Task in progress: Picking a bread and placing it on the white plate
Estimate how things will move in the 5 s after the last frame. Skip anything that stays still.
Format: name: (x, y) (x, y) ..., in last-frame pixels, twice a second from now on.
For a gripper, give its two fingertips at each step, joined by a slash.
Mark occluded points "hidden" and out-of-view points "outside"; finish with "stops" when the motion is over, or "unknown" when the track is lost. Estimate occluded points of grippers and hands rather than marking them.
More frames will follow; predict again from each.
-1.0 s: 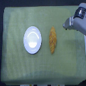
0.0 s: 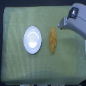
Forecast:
golden-brown bread loaf: (53, 40) (53, 40) (53, 40) (53, 40) (53, 40) (53, 40) (53, 40) (53, 40) (53, 38) (53, 37) (50, 36)
grey robot gripper: (61, 29)/(72, 30) (53, 28)/(64, 29) (48, 30)/(59, 31) (47, 31)/(57, 33) (47, 34)/(57, 35) (48, 35)/(57, 36) (49, 35)/(56, 36) (50, 34)/(56, 35) (50, 33)/(56, 34) (50, 31)/(56, 32) (47, 30)/(53, 31)

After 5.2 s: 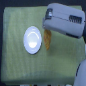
golden-brown bread loaf: (47, 36) (39, 37) (31, 39) (29, 39) (30, 41) (30, 42) (31, 43) (31, 44) stops
grey robot gripper: (44, 29)/(51, 30) (36, 31)/(43, 31) (28, 32)/(35, 32) (27, 33)/(33, 33) (27, 35)/(33, 35) (27, 32)/(34, 33) (27, 28)/(36, 29) (27, 25)/(37, 26) (32, 21)/(43, 22) (40, 18)/(51, 19) (52, 22)/(63, 23)

